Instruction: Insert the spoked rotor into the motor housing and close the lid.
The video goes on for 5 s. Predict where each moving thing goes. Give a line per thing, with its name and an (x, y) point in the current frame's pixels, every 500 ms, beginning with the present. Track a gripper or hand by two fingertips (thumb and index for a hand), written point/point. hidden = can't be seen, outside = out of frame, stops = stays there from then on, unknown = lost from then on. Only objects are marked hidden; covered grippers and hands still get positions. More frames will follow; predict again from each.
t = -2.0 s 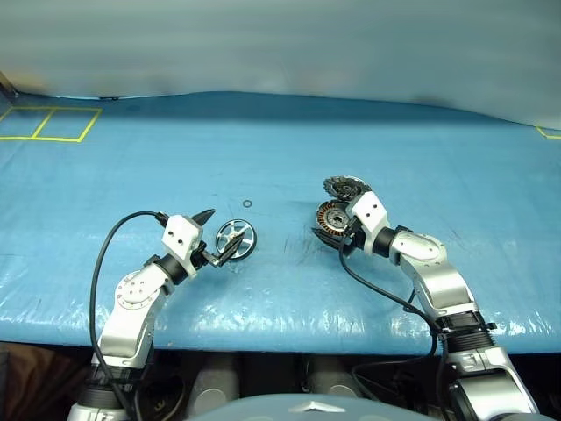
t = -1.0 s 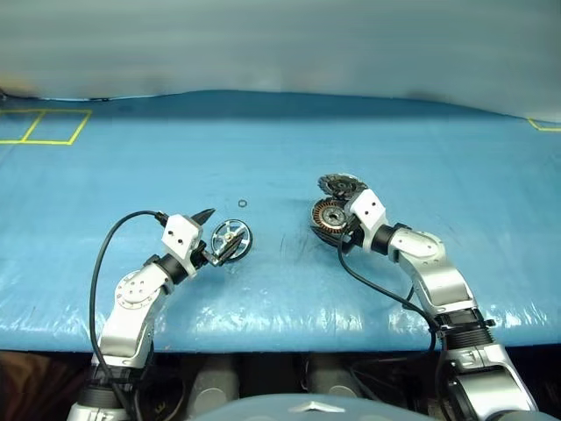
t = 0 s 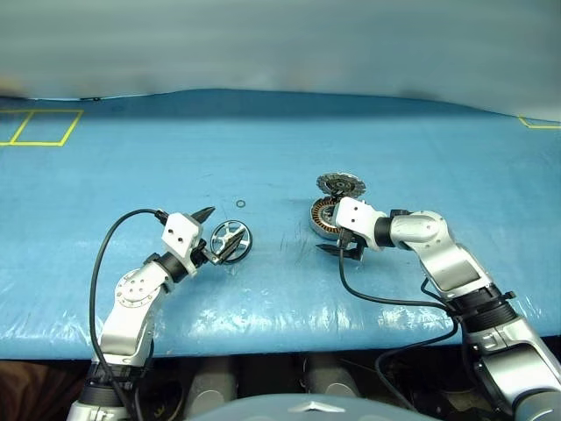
motor housing with copper coils: (331, 218) (331, 218) (329, 218) (320, 223) (290, 243) (278, 248) (278, 253) stops
round silver motor lid: (341, 184) (341, 184) (338, 183) (330, 190) (296, 209) (284, 213) (284, 220) stops
spoked rotor: (231, 241) (231, 241) (231, 241) (229, 242) (227, 243) (227, 243) (230, 242) (231, 242) (235, 243) (238, 245) (235, 253)
left gripper: (216, 207)/(245, 230) (215, 210)/(244, 232) (215, 210)/(244, 233) (210, 215)/(239, 238) (209, 216)/(239, 238) (209, 217)/(239, 239) (208, 217)/(237, 240) (196, 182)/(226, 199) (217, 186)/(242, 201) (239, 199)/(258, 210) (245, 204)/(254, 210)
right gripper: (325, 217)/(316, 246) (328, 216)/(322, 247) (328, 217)/(328, 242) (319, 223)/(321, 246) (288, 241)/(293, 270) (275, 246)/(282, 284) (276, 244)/(275, 286) (310, 229)/(300, 263) (318, 229)/(305, 261) stops
human hand: outside outside outside outside (554, 308)/(559, 320) (548, 303)/(558, 318) (543, 289)/(558, 306) (536, 286)/(548, 297) (532, 284)/(545, 297) (529, 284)/(542, 297) (525, 280)/(538, 294)

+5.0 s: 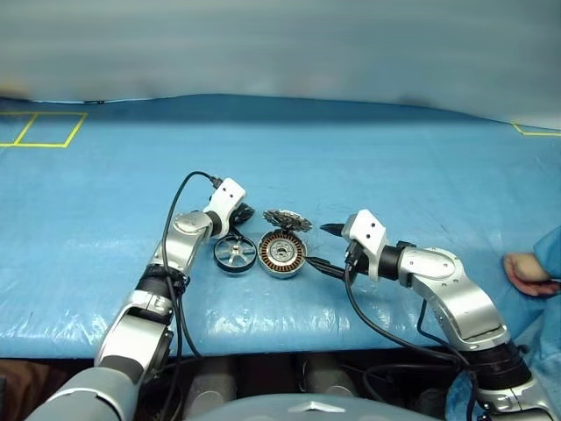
small dark ring washer: (250, 209) (233, 209) (209, 210) (224, 205) (259, 234) (278, 246) (284, 248) (282, 249) (281, 250) hidden hidden
left gripper: (245, 204)/(254, 210) (229, 205)/(237, 210) (204, 208)/(213, 211) (219, 201)/(227, 208) (259, 229)/(262, 239) (276, 240)/(280, 250) (282, 244)/(286, 253) (282, 238)/(290, 255) (283, 236)/(292, 256) (287, 240)/(292, 254) (290, 244)/(292, 252)
right gripper: (320, 227)/(304, 258) (322, 227)/(305, 257) (321, 229)/(305, 259) (323, 232)/(306, 260) (316, 248)/(300, 278) (316, 250)/(297, 279) (316, 248)/(298, 277) stops
human hand: (525, 280)/(538, 294) (520, 274)/(532, 289) (523, 276)/(536, 291) (524, 277)/(536, 292) (524, 278)/(536, 293) (524, 277)/(536, 292) (528, 282)/(540, 296) (530, 282)/(538, 297) (532, 283)/(538, 298) (534, 284)/(539, 300) (536, 286)/(541, 302)

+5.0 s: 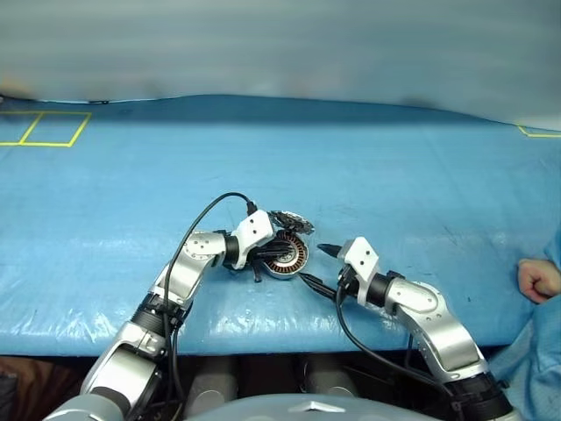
left gripper: (290, 244)/(292, 252) (290, 242)/(291, 250) (292, 234)/(293, 240) (285, 234)/(286, 241) (279, 236)/(281, 242) (275, 237)/(277, 243) (277, 234)/(279, 239) (235, 246)/(237, 250) (230, 242)/(232, 251) (236, 245)/(237, 256) (232, 247)/(234, 258)
right gripper: (317, 246)/(299, 274) (316, 244)/(297, 272) (313, 245)/(295, 273) (314, 244)/(297, 272) (318, 243)/(301, 270) (318, 243)/(301, 270) (314, 246)/(296, 274) (309, 247)/(294, 277) (311, 256)/(298, 288) (313, 261)/(303, 296) (314, 261)/(304, 297)
human hand: (536, 286)/(541, 302) (534, 284)/(539, 299) (535, 284)/(540, 300) (533, 283)/(538, 299) (532, 281)/(536, 297) (533, 282)/(537, 297) (533, 282)/(538, 298) (535, 284)/(540, 300) (474, 260)/(474, 272) (316, 195)/(304, 198) (262, 212)/(245, 224)

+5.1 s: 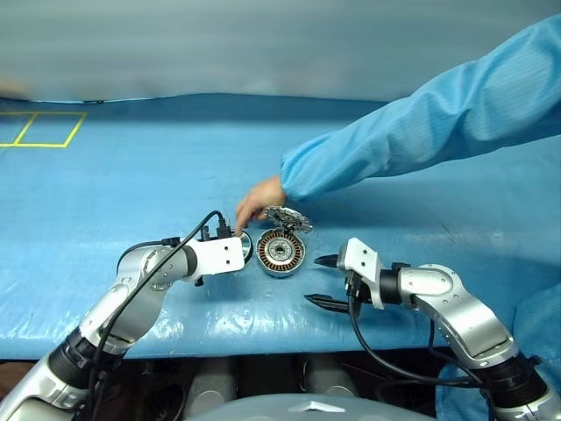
spoked rotor: (232, 248) (231, 221) (271, 221) (314, 236) (347, 249) (344, 251) stops
left gripper: (231, 247)/(232, 259) (232, 244)/(234, 255) (237, 241)/(242, 252) (240, 241)/(248, 252) (243, 242)/(252, 254) (242, 248)/(252, 259) stops
right gripper: (314, 261)/(304, 296) (314, 260)/(303, 295) (323, 248)/(310, 281) (337, 235)/(322, 265) (349, 225)/(332, 253) (357, 229)/(338, 255) (362, 224)/(343, 251) (357, 230)/(340, 256) (357, 239)/(341, 265) (356, 241)/(342, 267) (354, 245)/(341, 267)
human hand: (256, 219)/(238, 234) (251, 211)/(233, 209) (327, 203)/(309, 195) (417, 204)/(395, 192) (491, 201)/(468, 186) (505, 185)/(496, 167) stops

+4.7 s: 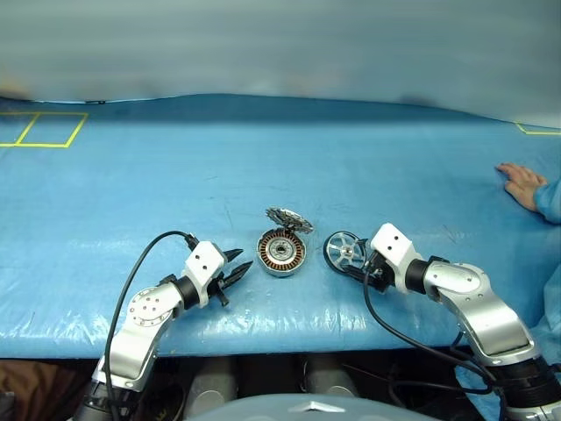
spoked rotor: (345, 253) (344, 253) (343, 254) (335, 258) (314, 263) (296, 254) (289, 250) (291, 249) (289, 248) (284, 249) (281, 250)
right gripper: (355, 242)/(342, 267) (353, 246)/(341, 267) (351, 250)/(340, 265) (342, 255)/(335, 267) (323, 260)/(318, 274) (305, 250)/(301, 265) (299, 245)/(296, 260) (300, 242)/(299, 258) (299, 240)/(300, 261) (296, 240)/(298, 262) (328, 249)/(330, 256)

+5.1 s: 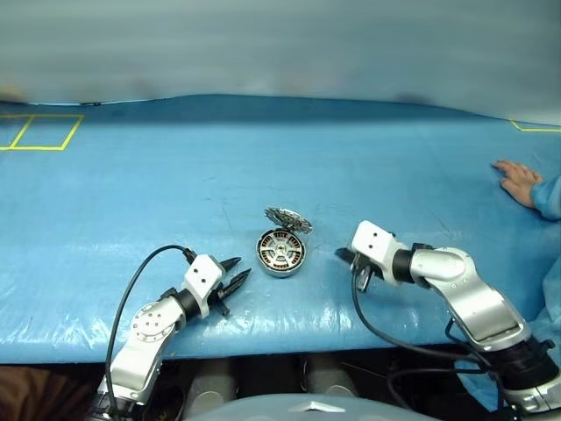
round silver motor lid: (288, 219) (284, 233) (280, 246) stops
left gripper: (241, 258)/(252, 268) (236, 256)/(246, 266) (231, 254)/(241, 264) (231, 249)/(243, 260) stops
right gripper: (336, 252)/(338, 255) (311, 252)/(314, 257) (286, 253)/(290, 258) (279, 246)/(282, 251) (281, 227)/(270, 248) (281, 224)/(267, 252) (280, 230)/(265, 256) stops

